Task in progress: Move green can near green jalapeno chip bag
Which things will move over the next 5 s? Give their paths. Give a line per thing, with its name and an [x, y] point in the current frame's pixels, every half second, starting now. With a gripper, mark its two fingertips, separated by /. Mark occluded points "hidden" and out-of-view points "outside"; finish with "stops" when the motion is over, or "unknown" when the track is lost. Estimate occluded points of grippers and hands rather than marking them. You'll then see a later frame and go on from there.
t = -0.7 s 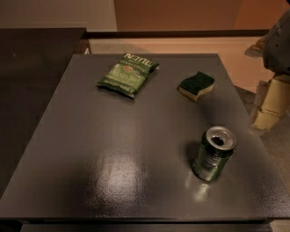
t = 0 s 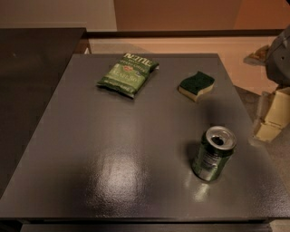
green soda can: [214, 154] [214, 154] [214, 154] [214, 154] [213, 157] [213, 158] [213, 153] [194, 126] [176, 100] [164, 89] [157, 82]
robot gripper: [244, 61]/[255, 143] [229, 79]/[244, 167] [214, 98]/[234, 190] [205, 110]/[226, 204] [202, 123]/[216, 191] [200, 134]/[207, 173] [200, 131]/[205, 165] [182, 106]/[184, 136] [165, 82]/[163, 107] [155, 70]/[152, 93] [148, 65]/[146, 85]

